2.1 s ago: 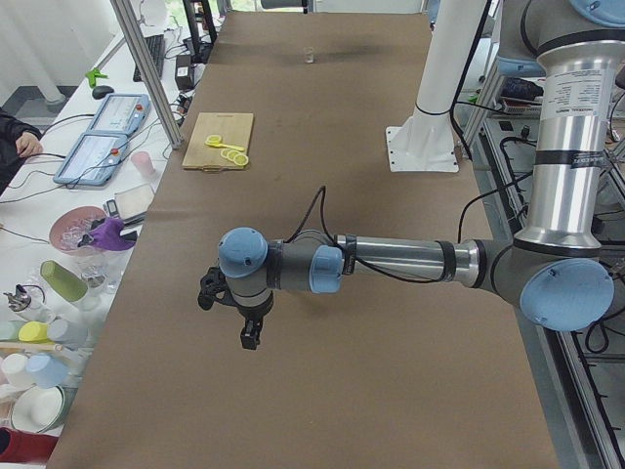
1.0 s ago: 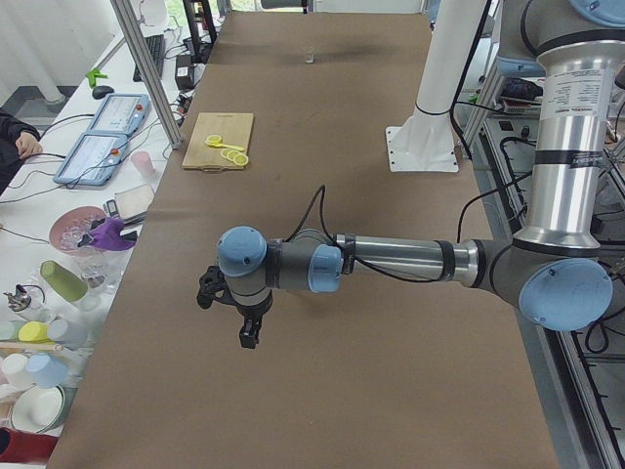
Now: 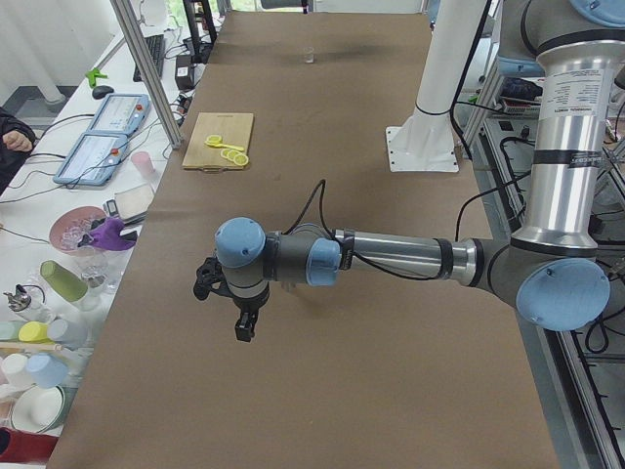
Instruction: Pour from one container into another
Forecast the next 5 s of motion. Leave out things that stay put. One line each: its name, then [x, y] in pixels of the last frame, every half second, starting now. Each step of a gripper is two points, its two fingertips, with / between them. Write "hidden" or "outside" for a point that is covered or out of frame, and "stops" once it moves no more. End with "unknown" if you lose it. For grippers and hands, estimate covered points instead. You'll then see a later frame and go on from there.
robot's left gripper: [251, 334]/[262, 299] [249, 330]/[260, 296] [244, 319]/[255, 284] [235, 297]/[242, 263] [232, 268]/[238, 236] [230, 240]/[235, 211] [243, 234]/[245, 208] [262, 246]/[262, 221] [271, 253]/[272, 227] [282, 255]/[283, 229] [296, 257]/[296, 231]
robot's right gripper: [306, 15]/[307, 7] [306, 16]/[307, 8] [305, 16]/[305, 8] [309, 22]/[306, 15] [312, 29]/[305, 22] [316, 35]/[305, 30] [318, 37]/[304, 34] [320, 42]/[305, 39] [321, 46]/[306, 44] stops

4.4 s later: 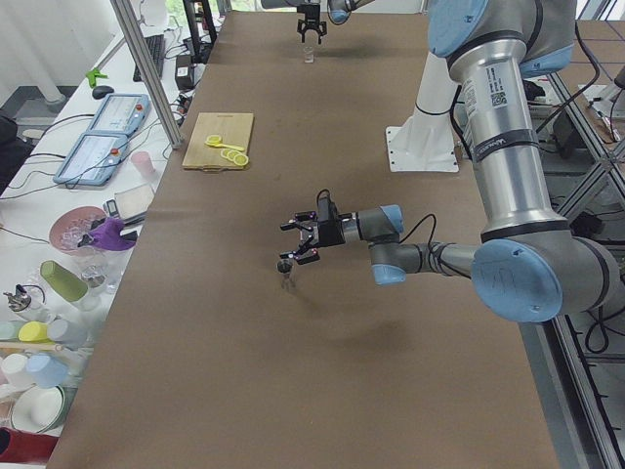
robot's left gripper: [279, 255]/[281, 229] [295, 256]/[295, 230] [296, 269]/[296, 242] [290, 275]/[289, 248] [282, 275]/[280, 249] [278, 279]/[276, 254] [277, 284]/[275, 259] [277, 286]/[274, 261] stops
robot's right gripper: [319, 46]/[304, 44] [320, 47]/[305, 45] [319, 52]/[305, 49] [318, 56]/[303, 52] stops

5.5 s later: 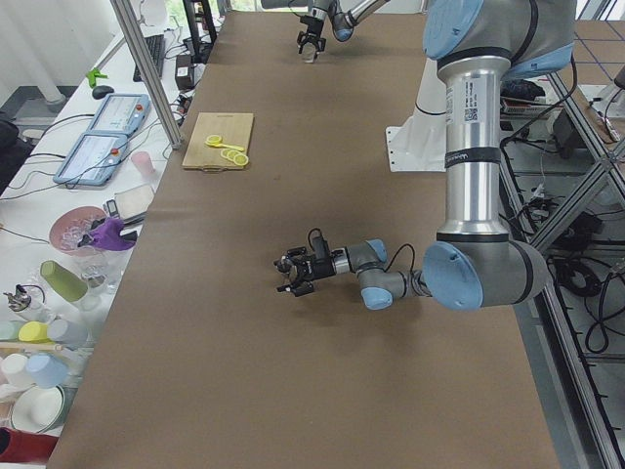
steel jigger: [285, 275] [285, 274] [284, 274] [284, 269] [283, 259] [282, 250] [283, 227] [283, 204] [283, 180] [282, 157] [281, 135]
small clear glass cup: [309, 55] [309, 55] [309, 55] [308, 55] [308, 55] [307, 56] [300, 53] [293, 51] [290, 50] [287, 52] [283, 56]
robot's left gripper: [278, 289]/[275, 265] [276, 287]/[274, 271] [275, 282]/[274, 276] [275, 279]/[274, 274] [274, 269]/[274, 263] [273, 254]/[273, 248] [274, 235]/[274, 230] [278, 212]/[279, 207] [278, 192]/[280, 188] [276, 160]/[279, 158] [275, 127]/[279, 126]
robot's right gripper: [315, 61]/[301, 56] [315, 61]/[301, 56] [315, 62]/[302, 58] [313, 63]/[304, 60] [311, 63]/[304, 61] [311, 62]/[303, 60] [307, 61]/[299, 58] [298, 59]/[289, 57] [295, 57]/[286, 55] [293, 60]/[285, 58] [290, 66]/[282, 63]

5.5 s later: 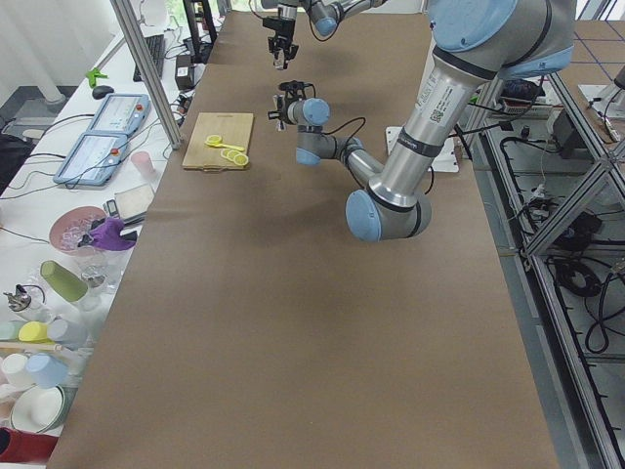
small clear glass cup: [279, 61] [280, 64] [282, 67] [284, 69] [286, 69] stops
robot's left gripper: [274, 116]/[279, 115] [274, 110]/[278, 110] [273, 105]/[278, 105] [277, 103]/[281, 104] [283, 102]/[287, 102] stops
robot's right gripper: [286, 71]/[277, 68] [286, 75]/[277, 72] [286, 76]/[278, 72] [290, 78]/[281, 75] [292, 79]/[284, 75] [296, 83]/[287, 80] [299, 84]/[290, 81] [300, 84]/[290, 81] [298, 83]/[289, 79] stops

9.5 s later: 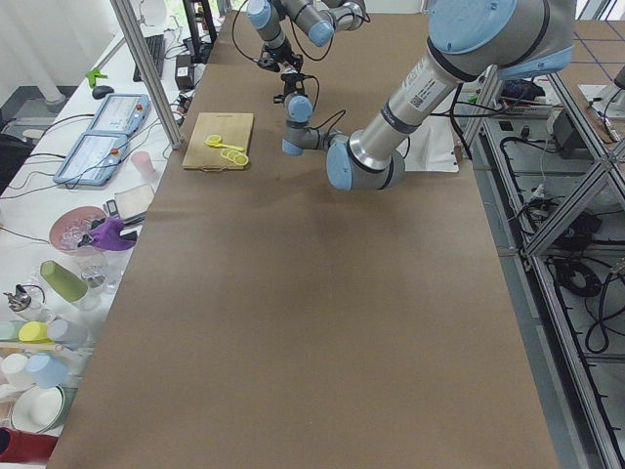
steel jigger: hidden hidden hidden hidden hidden hidden hidden hidden [287, 115] [287, 127] [287, 138]
small clear glass cup: [290, 70] [289, 69] [289, 65] [290, 58] [290, 53] [290, 49] [292, 48] [295, 49] [298, 49] stops
robot's left gripper: [286, 97]/[291, 96] [287, 97]/[291, 96] [287, 97]/[292, 96] [287, 97]/[292, 96] [287, 96]/[292, 96] [287, 94]/[292, 94] [285, 95]/[290, 95] [282, 104]/[287, 104] [283, 114]/[288, 114] [280, 126]/[285, 125] [281, 140]/[285, 137]
robot's right gripper: [301, 73]/[291, 70] [300, 72]/[290, 70] [301, 70]/[291, 67] [301, 65]/[290, 63] [298, 62]/[288, 59] [298, 58]/[288, 56] [301, 54]/[291, 52] [304, 53]/[295, 51] [303, 58]/[295, 55] stops

